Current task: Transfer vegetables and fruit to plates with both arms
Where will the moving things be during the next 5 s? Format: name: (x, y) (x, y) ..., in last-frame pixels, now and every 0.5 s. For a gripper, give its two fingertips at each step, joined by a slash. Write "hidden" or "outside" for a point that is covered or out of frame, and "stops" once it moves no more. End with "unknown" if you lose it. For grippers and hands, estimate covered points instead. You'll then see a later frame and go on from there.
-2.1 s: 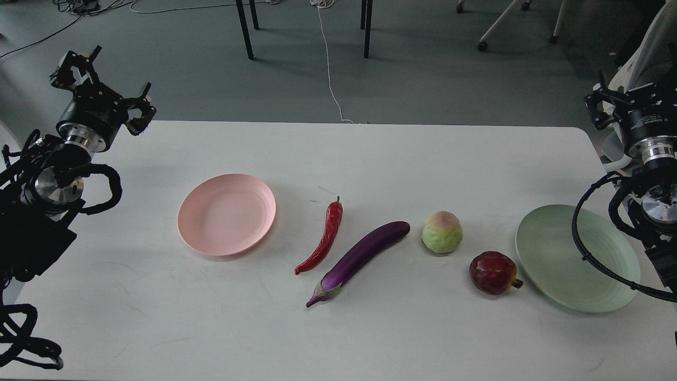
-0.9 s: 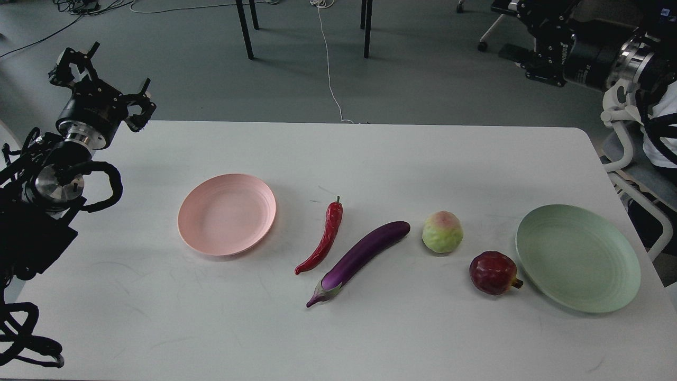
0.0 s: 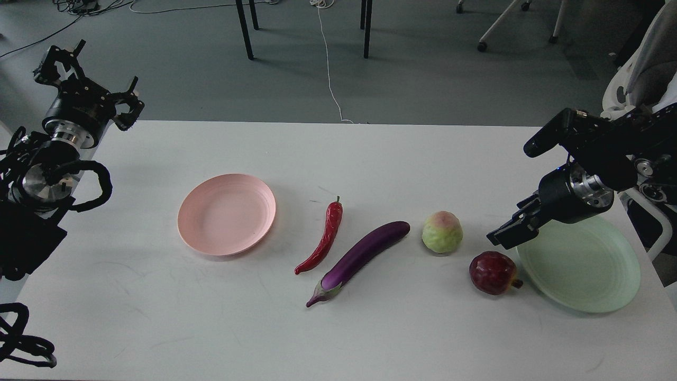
dark red pomegranate: (494, 272) (494, 272) (505, 260) (520, 243) (543, 238) (588, 273) (576, 277) (577, 279) (577, 280) (584, 280) (578, 278)
robot's left gripper: (84, 44)/(134, 76) (83, 40)/(133, 72) (82, 39)/(132, 71) (75, 36)/(127, 68) (78, 34)/(130, 67) (76, 28)/(128, 61) (76, 28)/(128, 61) (71, 21)/(124, 55) stops
robot's right gripper: (491, 238)/(518, 211) (480, 272)/(504, 245) (476, 286)/(495, 263) (469, 261)/(483, 245) (539, 237)/(558, 221) (578, 272)/(599, 259) (565, 273)/(598, 253) (502, 231)/(532, 210) (437, 225)/(464, 201) (431, 232)/(455, 207) (425, 241)/(448, 217)

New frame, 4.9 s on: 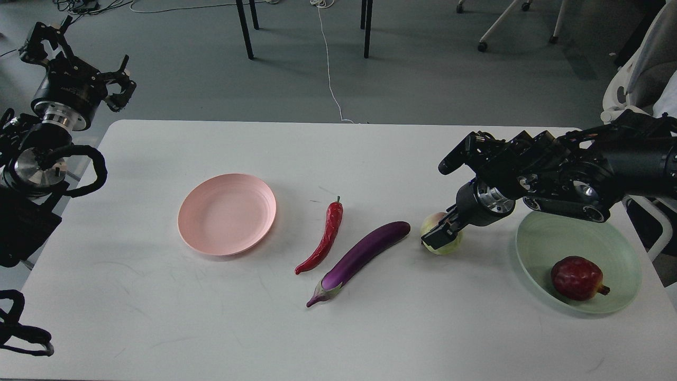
green-pink peach: (441, 233) (443, 232) (470, 210) (546, 209) (561, 235) (560, 241) (550, 236) stops
robot's left gripper: (70, 20)/(124, 54) (59, 16)/(114, 50) (48, 13)/(106, 46) (49, 9)/(107, 42) outside/(108, 32) outside/(108, 32) outside/(107, 30) outside/(99, 28) outside/(164, 24) (253, 44)/(244, 85) (348, 199)/(317, 174)
robot's right gripper: (425, 242)/(449, 217) (426, 242)/(441, 226) (447, 196)/(463, 182) (536, 201)/(557, 193) (542, 232)/(563, 224) (545, 241)/(571, 232) (545, 235)/(579, 223) (489, 139)/(521, 134) (447, 72)/(466, 95) (526, 27)/(504, 71) (588, 65)/(542, 101)

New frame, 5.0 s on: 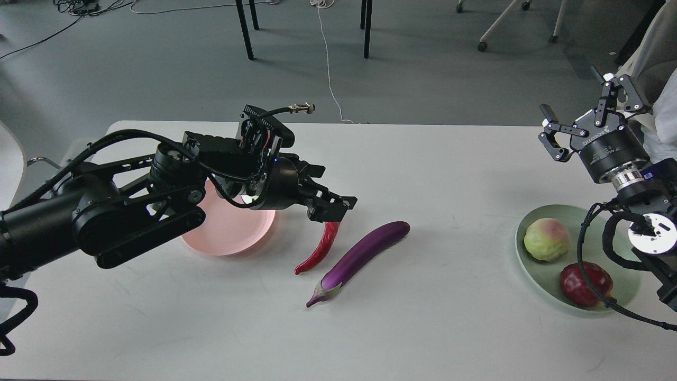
red chili pepper: (326, 238) (327, 238) (328, 238) (326, 225) (234, 172) (220, 210) (224, 212) stops
purple eggplant: (359, 258) (359, 258) (359, 258) (359, 258) (359, 258) (359, 258) (359, 258) (359, 258) (359, 258) (359, 258) (328, 238)
robot's left gripper: (349, 201)/(319, 176) (343, 233)/(318, 211) (341, 246)/(327, 232) (332, 231)/(328, 228) (242, 177)/(237, 174) (231, 218)/(208, 207) (264, 193)/(234, 177) (383, 231)/(359, 203) (371, 257)/(352, 231) (366, 268)/(353, 249) (366, 260)/(360, 251)
robot's right gripper: (590, 66)/(543, 101) (606, 73)/(556, 106) (610, 72)/(559, 105) (616, 70)/(564, 103) (633, 63)/(579, 97) (633, 63)/(579, 96) (639, 64)/(585, 97) outside/(628, 115) outside/(634, 115) stops

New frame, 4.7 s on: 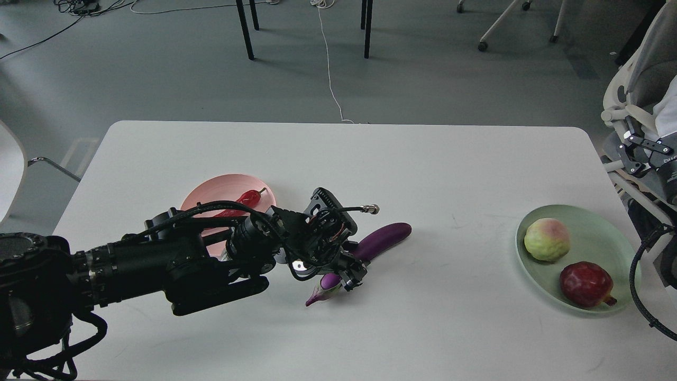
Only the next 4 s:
purple eggplant: (360, 257) (304, 223) (250, 192) (237, 208) (235, 217) stops
robot's left gripper: (361, 267)/(354, 257) (338, 224)/(331, 215) (250, 201)/(242, 192) (240, 215)/(233, 206) (244, 230)/(221, 204) (248, 211)/(221, 184) (254, 79)/(228, 98) (219, 17)/(235, 66) (169, 34)/(210, 67)
robot's right gripper: outside/(632, 115) outside/(634, 113) outside/(625, 109) outside/(627, 107) outside/(626, 104) outside/(627, 102) outside/(635, 95) outside/(631, 107) (637, 84)/(582, 108)

